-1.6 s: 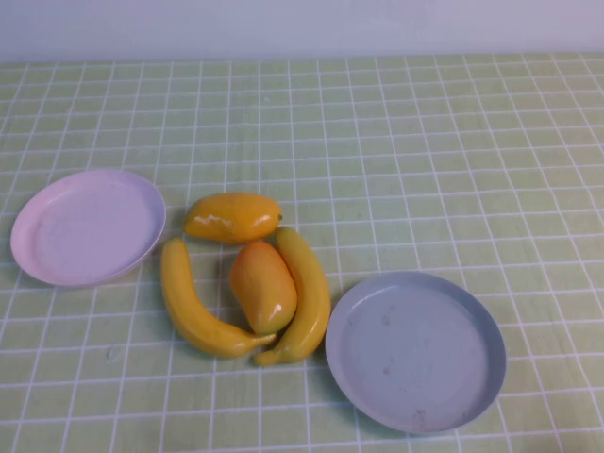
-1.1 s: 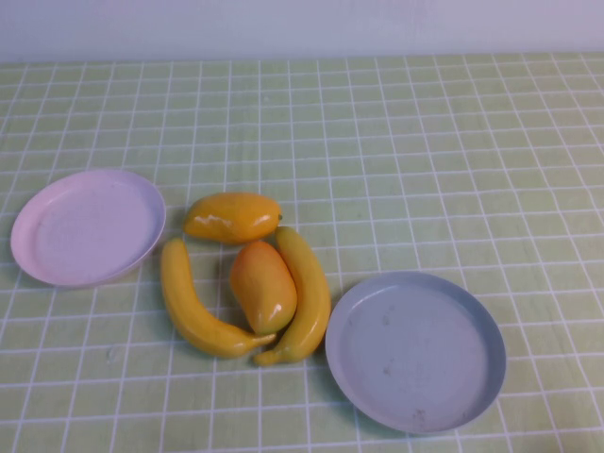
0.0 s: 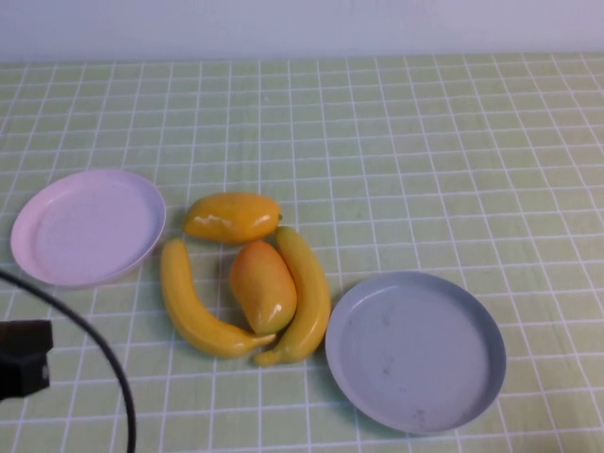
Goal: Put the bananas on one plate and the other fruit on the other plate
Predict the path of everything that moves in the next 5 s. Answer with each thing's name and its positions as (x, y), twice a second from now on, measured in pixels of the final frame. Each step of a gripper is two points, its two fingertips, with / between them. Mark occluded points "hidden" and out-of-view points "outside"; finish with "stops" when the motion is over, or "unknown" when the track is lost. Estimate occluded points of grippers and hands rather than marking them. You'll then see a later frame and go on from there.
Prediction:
yellow-orange mango: (233, 217) (233, 217) (233, 217) (233, 217) (233, 217) (233, 216) (233, 214) (210, 146) (83, 154) (51, 214) (52, 231)
robot's left gripper: (34, 342)/(35, 342) (161, 254)/(161, 254) (213, 194)/(213, 194) (215, 191)/(218, 204) (235, 162)/(234, 211) (234, 182)/(231, 229) (231, 209)/(230, 244) (199, 145)/(218, 178) (18, 177)/(65, 190) (36, 234)/(78, 245) (27, 230)/(77, 243)

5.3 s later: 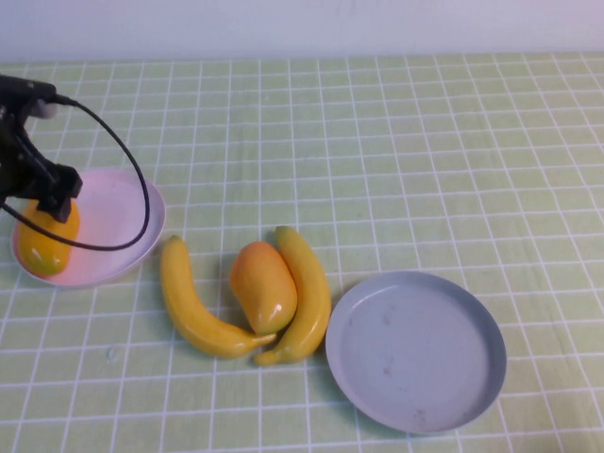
reddish-orange mango: (263, 286) (263, 286) (263, 286) (262, 287) (260, 288) (259, 289) (257, 288) (179, 218) (146, 203) (130, 208) (127, 214)
robot's left gripper: (5, 203)/(61, 215) (44, 139)/(46, 139) (249, 202)/(250, 202) (231, 272)/(299, 285) (224, 277)/(287, 271) (226, 291)/(287, 284) (237, 287)/(286, 284) (173, 210)/(227, 208) (95, 219)/(144, 209) (89, 199)/(149, 194) (87, 136)/(110, 138)

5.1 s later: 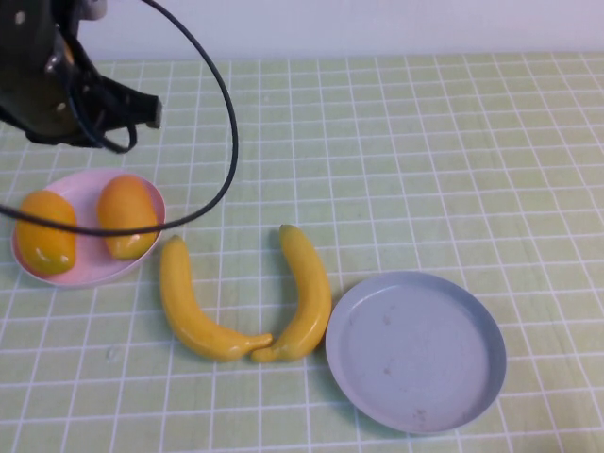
robot's left gripper: (88, 135)/(95, 136) outside outside outside outside outside stops
robot's right gripper: outside outside outside outside outside outside outside outside outside (503, 320)/(508, 320) (297, 266)/(331, 258)

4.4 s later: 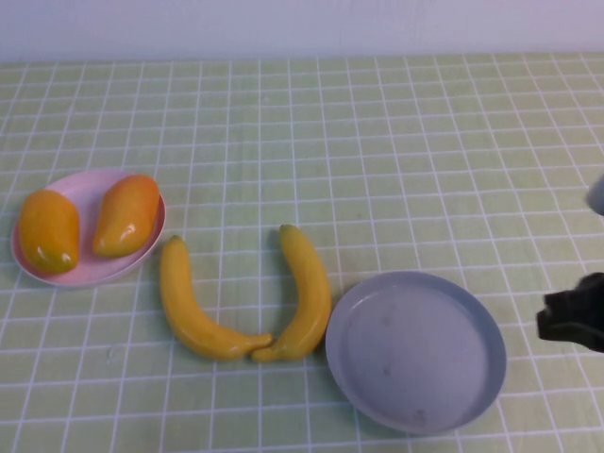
yellow banana: (307, 298) (309, 296) (311, 294) (313, 292) (373, 314) (433, 337) (478, 355) (469, 358) (460, 361) stops
yellow banana: (195, 315) (195, 315) (195, 315) (195, 315) (195, 315) (195, 315) (195, 315) (195, 315) (195, 315) (199, 311) (216, 285)
gray plate: (415, 352) (421, 352) (426, 353) (431, 353) stops
robot's right gripper: (554, 330)/(555, 330) (315, 279)/(349, 270) (295, 281)/(326, 270) (300, 285)/(325, 275) (402, 252)/(434, 242) (472, 336)/(506, 332) (467, 349)/(502, 344) (443, 315)/(498, 306) (222, 288)/(253, 260) (171, 340)/(209, 298) (202, 326)/(222, 306)

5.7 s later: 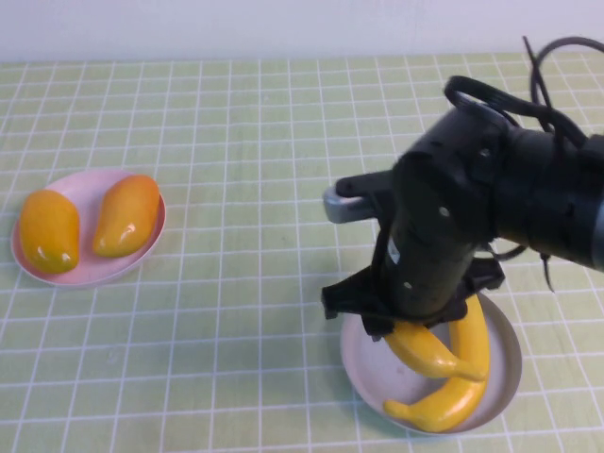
yellow banana: (412, 322) (417, 350) (406, 346) (396, 343) (387, 340) stops
robot's right gripper: (375, 327)/(410, 321) (387, 349)/(421, 349) (384, 358)/(436, 356) (400, 333)/(450, 328) (560, 325)/(561, 324) outside outside outside outside outside outside

